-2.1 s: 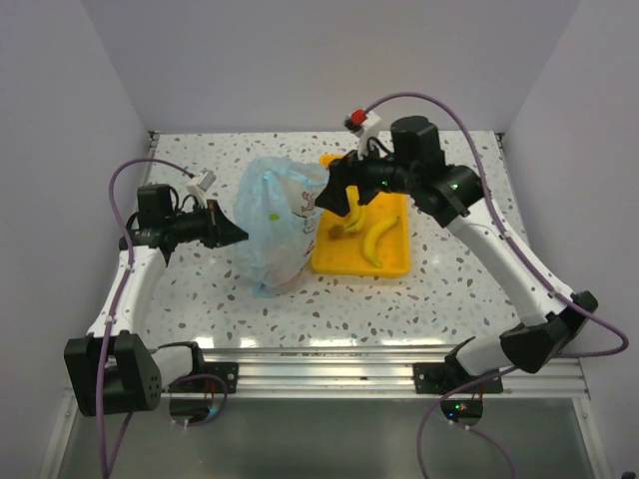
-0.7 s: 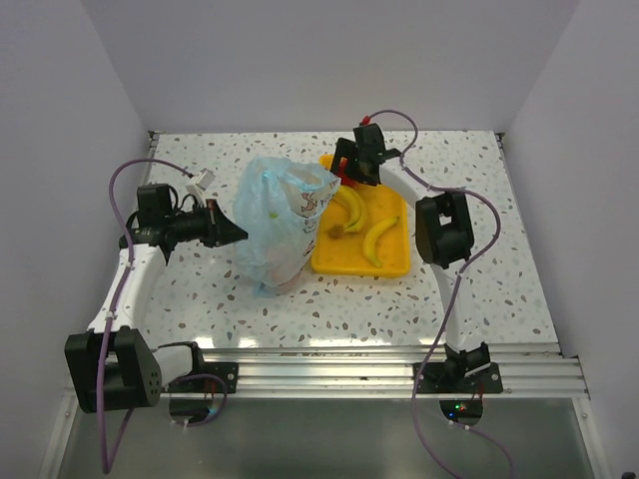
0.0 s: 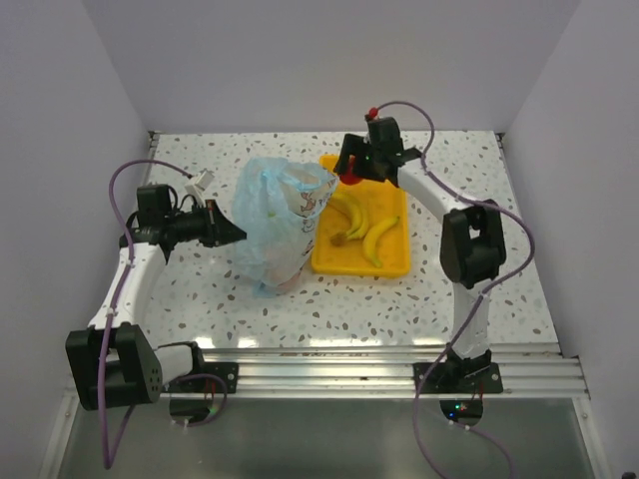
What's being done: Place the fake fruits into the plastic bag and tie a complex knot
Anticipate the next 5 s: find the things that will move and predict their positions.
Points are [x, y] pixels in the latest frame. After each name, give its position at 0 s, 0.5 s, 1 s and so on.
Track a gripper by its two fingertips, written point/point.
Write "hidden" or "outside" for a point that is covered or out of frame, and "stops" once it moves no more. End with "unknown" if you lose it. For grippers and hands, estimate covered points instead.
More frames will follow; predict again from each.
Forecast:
yellow plastic tray: [361, 216] [361, 216] [361, 216] [361, 216] [361, 216] [361, 216] [361, 216] [360, 216] [365, 206] [372, 193] [365, 189]
red fake fruit: [349, 173] [331, 192] [315, 191] [298, 214] hidden hidden hidden hidden hidden hidden hidden
single yellow banana: [376, 238] [376, 238] [376, 238] [376, 238] [376, 238] [376, 238] [376, 238] [375, 238] [374, 231] [373, 219] [362, 214]
yellow banana bunch: [350, 216] [350, 216] [350, 216] [350, 216] [350, 216] [350, 216] [350, 216] [350, 216] [356, 204] [365, 187] [361, 181]
robot's right gripper: [336, 170]/[361, 174] [321, 170]/[345, 158] [292, 203]/[316, 188] [273, 218]/[296, 201] [277, 235]/[302, 214] [313, 193]/[340, 175] [384, 187]/[411, 180] [395, 203]/[409, 201] [415, 206]/[417, 207] [391, 205]/[402, 221] [402, 187]/[424, 180]

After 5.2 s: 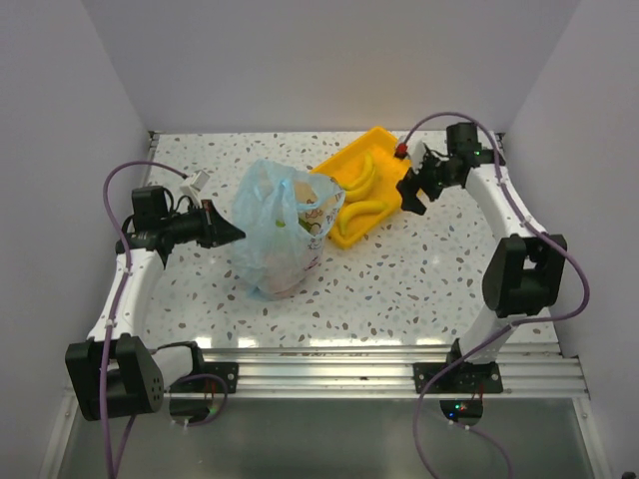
yellow plastic tray: [362, 188] [363, 186] [380, 164] [368, 156] stops
single yellow banana: [357, 213] [357, 210] [352, 172] [338, 164] stops
yellow banana bunch: [358, 179] [359, 177] [368, 154] [366, 145] [366, 145] [366, 145] [366, 145] [366, 145] [366, 145] hidden hidden
robot's left gripper: [244, 233]/[244, 233] [244, 234]/[244, 234] [245, 235]/[245, 235] [245, 235]/[245, 235] [245, 235]/[245, 235] [245, 235]/[245, 235] [243, 233]/[245, 234] [219, 188]/[236, 204] [230, 199]/[253, 222] [264, 186]/[288, 211] [301, 197]/[328, 223]
robot's right gripper: [402, 208]/[415, 182] [389, 229]/[383, 207] [372, 194]/[371, 190] [361, 187]/[360, 180] [363, 193]/[364, 161] [325, 204]/[321, 175] [299, 218]/[298, 218] [298, 204]/[298, 204] [299, 199]/[299, 199] [305, 191]/[305, 191] [303, 192]/[303, 191]

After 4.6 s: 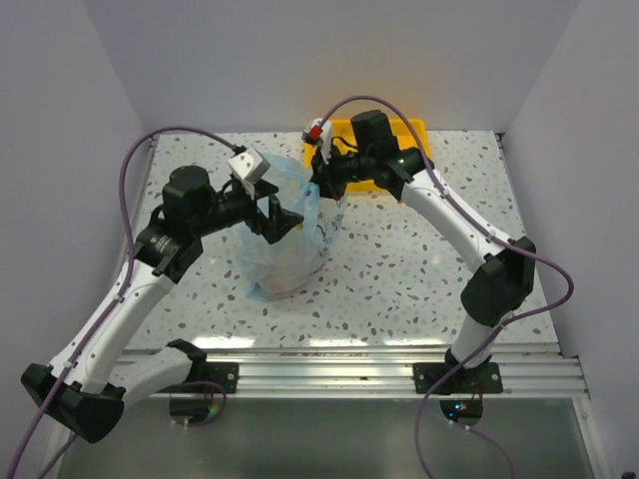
light blue printed plastic bag: [288, 229] [289, 228] [295, 226] [329, 235] [338, 257] [338, 271] stops
robot's left gripper: [278, 188]/[302, 215] [301, 197]/[326, 219] [277, 179]/[277, 179] [230, 175]/[230, 175] [244, 218]/[244, 218] [250, 232]/[250, 232] [257, 218]/[257, 218] [261, 212]/[261, 212] [266, 216]/[266, 216] [270, 217]/[270, 217] [279, 227]/[279, 227]
robot's right gripper: [304, 191]/[304, 191] [303, 191]/[303, 191] [352, 158]/[352, 158] [440, 152]/[440, 152] [432, 218]/[433, 218] [429, 254]/[430, 254] [426, 241]/[445, 200] [432, 239]/[445, 198] [408, 250]/[410, 210] [389, 246]/[387, 207] [377, 218]/[377, 217]

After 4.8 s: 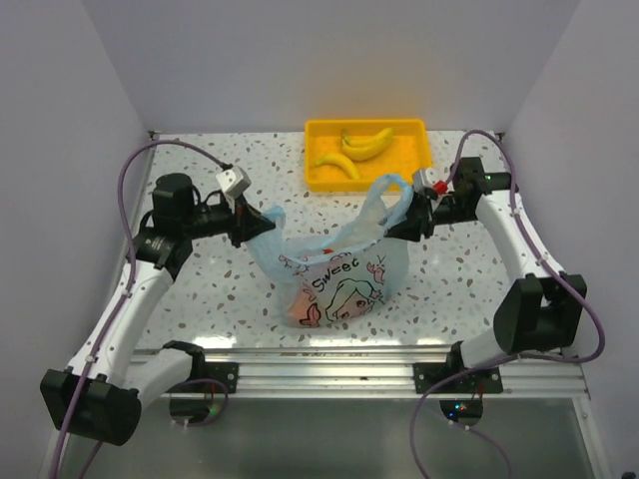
light blue printed plastic bag: [337, 267] [340, 270] [342, 272] [344, 274] [344, 279] [344, 283] [344, 284] [345, 266] [349, 259] [355, 269] [353, 271]
robot's left gripper: [275, 223]/[275, 223] [276, 183]/[276, 183] [283, 204]/[283, 204] [322, 277]/[322, 277] [323, 342]/[323, 342] [350, 310]/[350, 310] [363, 263]/[363, 263] [349, 211]/[349, 211] [352, 268]/[352, 268] [309, 325]/[309, 325] [315, 314]/[315, 314]
robot's right gripper: [381, 232]/[379, 223] [375, 179]/[375, 179] [380, 215]/[380, 215] [382, 226]/[382, 226] [390, 251]/[390, 251] [380, 232]/[380, 232] [366, 249]/[366, 249] [377, 242]/[377, 242] [380, 244]/[380, 244] [401, 247]/[401, 247] [380, 243]/[393, 243]

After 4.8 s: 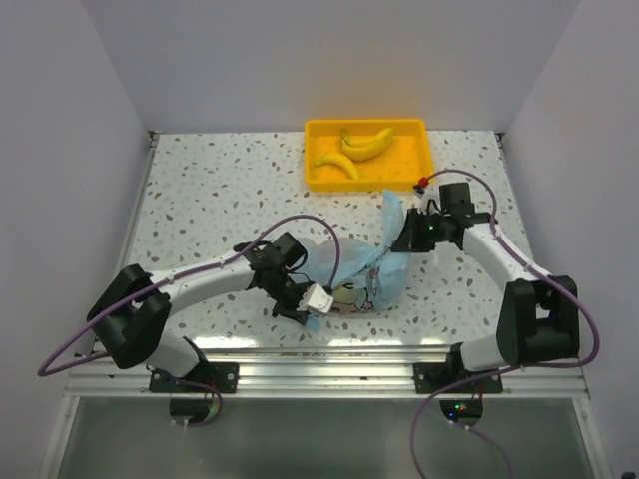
light blue printed plastic bag: [352, 272] [356, 269] [359, 265] [360, 264] [360, 264] [363, 260] [348, 261] [341, 265] stops
robot's left gripper: [307, 323]/[307, 323] [316, 312]/[316, 312] [314, 315]/[314, 315] [314, 314]/[314, 314] [314, 314]/[314, 314] [311, 316]/[311, 316] [348, 282]/[348, 282] [364, 229]/[364, 229] [353, 226]/[353, 226] [362, 227]/[362, 227] [359, 219]/[362, 225]
robot's right gripper: [391, 249]/[393, 249] [379, 243]/[391, 239] [372, 223]/[388, 221] [379, 230]/[395, 224] [389, 227]/[401, 219] [387, 218]/[388, 217] [363, 223]/[363, 223] [354, 238]/[354, 237] [351, 254]/[356, 238] [347, 253]/[352, 235] [347, 247]/[348, 243]

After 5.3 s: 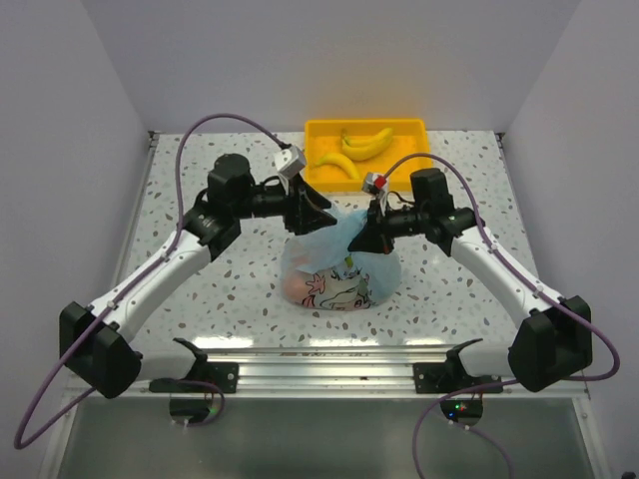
light blue printed plastic bag: [340, 262] [340, 263] [341, 265] [341, 266] [339, 261] [340, 265] [343, 264] [345, 258] [351, 259] [355, 262] [357, 263]
robot's left gripper: [331, 204]/[336, 219] [317, 197]/[324, 217] [327, 203]/[327, 223] [330, 221]/[329, 224] [318, 204]/[318, 204] [340, 271]/[340, 271] [347, 269]/[347, 269] [336, 242]/[336, 242] [348, 256]/[348, 256] [365, 260]/[365, 260] [375, 260]/[375, 260]
robot's right gripper: [348, 248]/[348, 247] [352, 252]/[352, 252] [354, 258]/[354, 258] [355, 260]/[355, 260] [349, 242]/[349, 241] [348, 247]/[348, 247] [348, 251]/[349, 251] [349, 247]/[349, 247] [362, 233]/[362, 233] [364, 244]/[364, 244] [363, 240]/[369, 245]

